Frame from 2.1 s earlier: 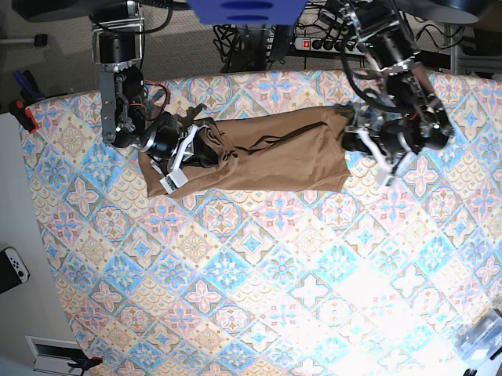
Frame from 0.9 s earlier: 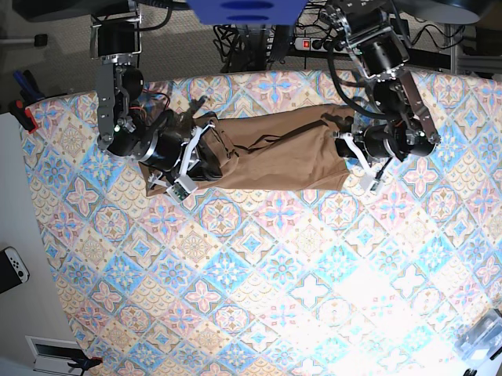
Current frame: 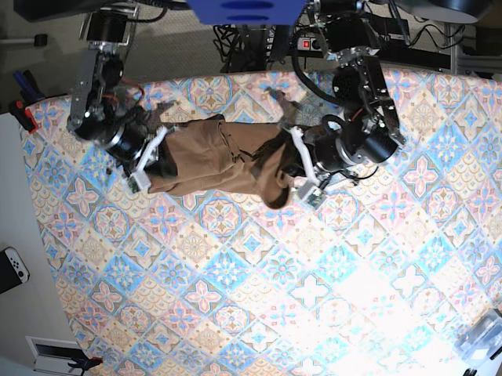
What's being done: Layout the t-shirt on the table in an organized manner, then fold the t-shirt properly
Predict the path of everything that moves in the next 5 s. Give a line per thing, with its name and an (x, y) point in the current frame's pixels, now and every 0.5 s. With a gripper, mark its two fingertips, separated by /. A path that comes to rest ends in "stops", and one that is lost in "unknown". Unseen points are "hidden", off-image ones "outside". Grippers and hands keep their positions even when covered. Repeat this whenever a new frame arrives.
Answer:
brown t-shirt: (221, 161) (208, 159) (198, 158) (194, 154) stops
robot's left gripper: (281, 178)/(280, 177) (219, 178)/(218, 177) (164, 164)/(164, 162) (157, 172)/(156, 171) (145, 169)/(144, 168) (156, 171)/(143, 152) (131, 197)/(118, 168) (183, 169)/(183, 169) (194, 150)/(194, 150) (203, 143)/(203, 143) (200, 143)/(200, 143)
robot's right gripper: (168, 167)/(168, 167) (170, 142)/(170, 142) (171, 138)/(171, 138) (161, 139)/(161, 139) (119, 148)/(119, 148) (118, 147)/(118, 147) (117, 142)/(117, 142) (111, 152)/(111, 152) (155, 151)/(155, 151) (155, 157)/(155, 157) (152, 165)/(152, 165)

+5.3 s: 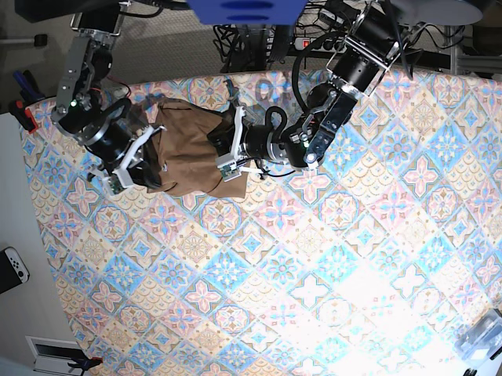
brown t-shirt: (193, 154) (197, 160) (198, 166) (196, 167) (194, 167) (193, 167) (189, 164) (183, 164) (184, 159) (183, 162) (183, 165)
robot's left gripper: (200, 143)/(200, 143) (200, 144)/(200, 144) (197, 149)/(197, 149) (214, 179)/(214, 179) (221, 225)/(221, 225) (217, 210)/(217, 210) (213, 199)/(213, 199) (203, 171)/(203, 171) (187, 133)/(187, 133) (203, 151)/(203, 151) (221, 182)/(221, 182)
robot's right gripper: (154, 176)/(153, 177) (178, 145)/(178, 145) (169, 167)/(169, 167) (133, 181)/(133, 181) (132, 125)/(132, 125) (167, 115)/(167, 115) (185, 105)/(185, 105) (172, 123)/(172, 123) (139, 144)/(139, 144) (142, 144)/(142, 144) (107, 165)/(106, 165)

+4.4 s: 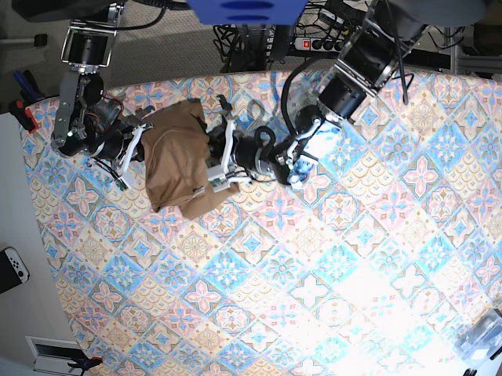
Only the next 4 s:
robot's left gripper: (202, 147)/(202, 147) (214, 167)/(214, 167) (246, 174)/(246, 174) (295, 128)/(295, 128) (300, 65)/(300, 65) (313, 45)/(313, 45) (327, 30)/(327, 30) (329, 26)/(329, 26) (327, 31)/(327, 31)
robot's right gripper: (141, 145)/(141, 145) (125, 142)/(125, 142) (63, 155)/(63, 155) (64, 98)/(64, 98) (67, 55)/(67, 55) (98, 29)/(97, 29) (136, 19)/(135, 18) (198, 19)/(198, 19) (172, 8)/(172, 8)

